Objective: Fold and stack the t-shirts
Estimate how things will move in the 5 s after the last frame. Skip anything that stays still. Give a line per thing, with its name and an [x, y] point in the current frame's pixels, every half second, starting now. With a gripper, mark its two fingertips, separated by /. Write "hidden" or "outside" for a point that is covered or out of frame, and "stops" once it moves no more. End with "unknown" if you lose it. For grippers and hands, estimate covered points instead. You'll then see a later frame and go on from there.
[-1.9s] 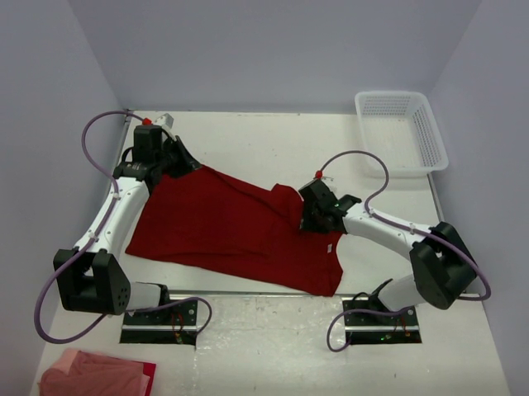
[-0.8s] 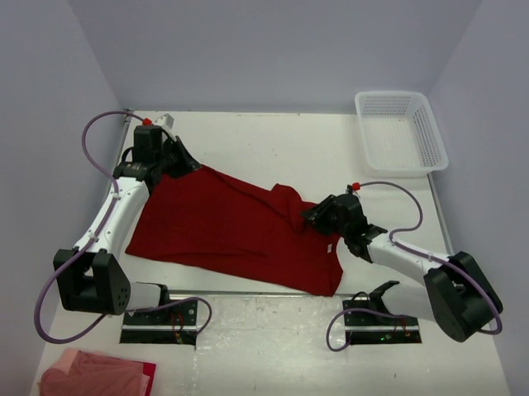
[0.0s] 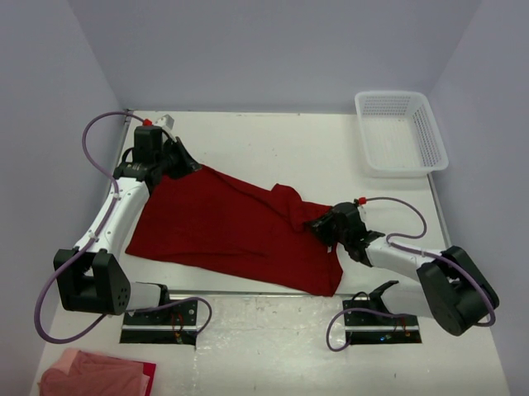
robot's left gripper: [200, 167]/[200, 166] [200, 167]/[200, 166] [200, 167]/[200, 166] [200, 167]/[200, 167] [199, 168]/[200, 168] [199, 169]/[200, 168] [199, 169]/[200, 169] [199, 169]/[200, 169] [197, 169]/[198, 169] [186, 176]/[194, 171] [168, 161]/[174, 157]
robot's right gripper: [307, 223]/[310, 228] [305, 220]/[307, 224] [305, 217]/[308, 221] [306, 219]/[308, 223] [305, 216]/[307, 220] [305, 216]/[308, 220] [299, 210]/[301, 214] [297, 209]/[299, 212] [294, 210]/[294, 210] [295, 189]/[295, 189] [295, 198]/[295, 198]

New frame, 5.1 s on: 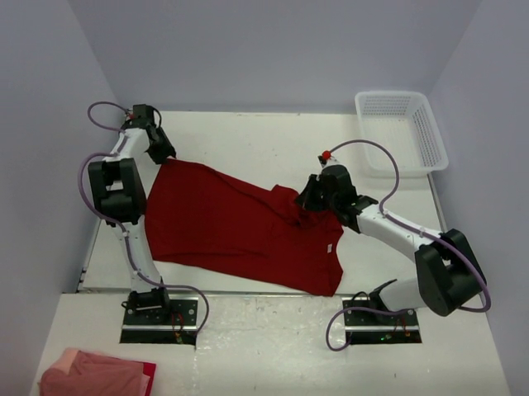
robot's left gripper: [169, 162]/[175, 158] [162, 155]/[170, 150] [163, 159]/[171, 154] [171, 159]/[174, 157] [171, 161]/[171, 161] [157, 146]/[157, 146] [160, 157]/[170, 151] [163, 160]/[172, 155] [164, 159]/[172, 155] [167, 159]/[167, 159] [164, 161]/[164, 161]
robot's right gripper: [295, 200]/[295, 200] [295, 207]/[295, 207] [298, 207]/[298, 207] [298, 207]/[298, 207] [303, 196]/[303, 196] [315, 172]/[315, 172] stops

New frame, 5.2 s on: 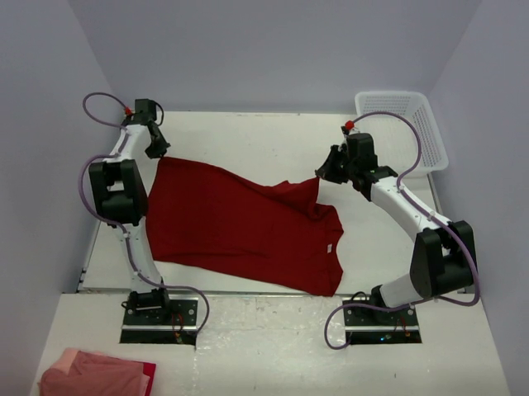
dark red t-shirt: [237, 225] [237, 223] [242, 212] [248, 198] [252, 188] [252, 196] [252, 203] [252, 206] stops
robot's left gripper: [162, 156]/[162, 156] [159, 153]/[159, 153] [153, 152]/[153, 152] [152, 150]/[152, 150] [156, 149]/[156, 149] [161, 164]/[161, 164] [156, 173]/[156, 173] [150, 183]/[150, 183] [150, 195]/[150, 195] [146, 200]/[158, 191] [184, 190]/[184, 190]
robot's right gripper: [318, 172]/[318, 172] [322, 165]/[322, 165] [326, 142]/[326, 142] [325, 106]/[325, 106] [323, 103]/[323, 103] [329, 137]/[329, 137] [333, 155]/[333, 155] [337, 168]/[337, 168] [336, 186]/[336, 186] [321, 202]/[336, 205] [306, 184]/[306, 184]

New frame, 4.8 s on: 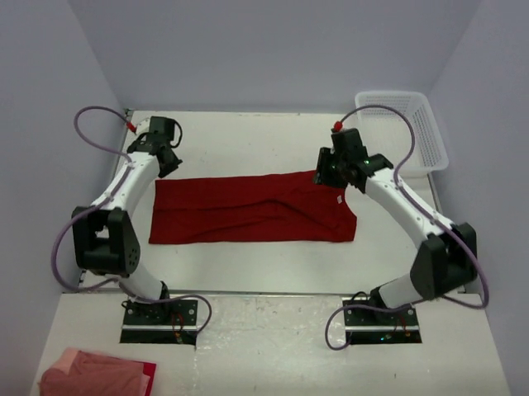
robot's left gripper: [169, 171]/[169, 171] [187, 188]/[187, 188] stops
robot's right gripper: [315, 181]/[324, 183] [295, 177]/[306, 178] [296, 181]/[303, 182] [294, 192]/[301, 193] [290, 186]/[296, 187] [291, 187]/[291, 187] [291, 212]/[292, 212] [292, 231]/[308, 229] [290, 192]/[297, 191] [294, 196]/[294, 196] [296, 195]/[296, 195]

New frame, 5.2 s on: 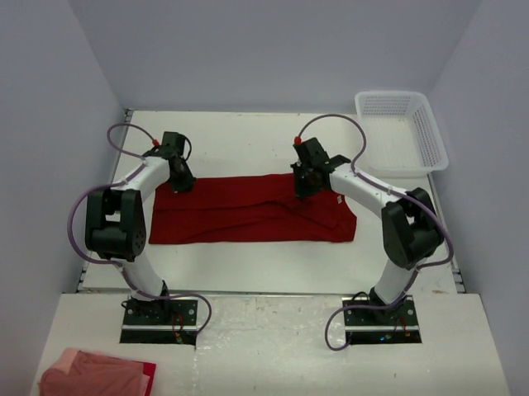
dark red t-shirt: [254, 208] [254, 208] [254, 208] [254, 208] [253, 208] [249, 214] [246, 219] [246, 219] [246, 219] [247, 217] [235, 205]
robot's left gripper: [190, 190]/[190, 190] [190, 192]/[190, 192] [186, 191]/[186, 191] [191, 188]/[191, 188] [189, 197]/[189, 197] [184, 215]/[184, 215] [185, 220]/[185, 220] [260, 142]/[260, 142] [293, 176]/[293, 176] [300, 189]/[300, 189] [271, 154]/[271, 154]
robot's right gripper: [296, 195]/[296, 195] [269, 270]/[293, 260] [294, 223]/[294, 223] [293, 216]/[293, 216] [293, 214]/[293, 214] [281, 193]/[281, 193] [282, 156]/[282, 156] [348, 101]/[348, 101] [360, 179]/[360, 179] [360, 185]/[360, 185] [311, 216]/[311, 216]

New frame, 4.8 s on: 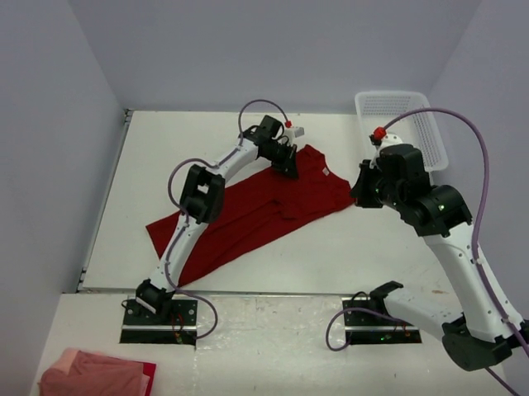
dark red t-shirt: [248, 215] [222, 195] [217, 194] [213, 194] [213, 195] [231, 196] [250, 192] [256, 192] [259, 192] [262, 191] [264, 192]
robot's left gripper: [296, 178]/[296, 178] [244, 140]/[244, 140] [225, 136]/[225, 136] [216, 137]/[216, 137] [217, 138]/[217, 138] [238, 140]/[238, 140] [247, 140]/[247, 140] [249, 137]/[249, 137] [249, 135]/[249, 135] [248, 136]/[248, 136] [244, 132]/[248, 130]
robot's right gripper: [351, 192]/[351, 192] [276, 226]/[276, 226] [211, 237]/[211, 237] [208, 249]/[208, 249] [215, 257]/[215, 257] [236, 257]/[236, 257] [263, 248]/[263, 248] [274, 253]/[274, 253] [280, 254]/[280, 254] [287, 252]/[287, 252] [284, 249]/[292, 250]

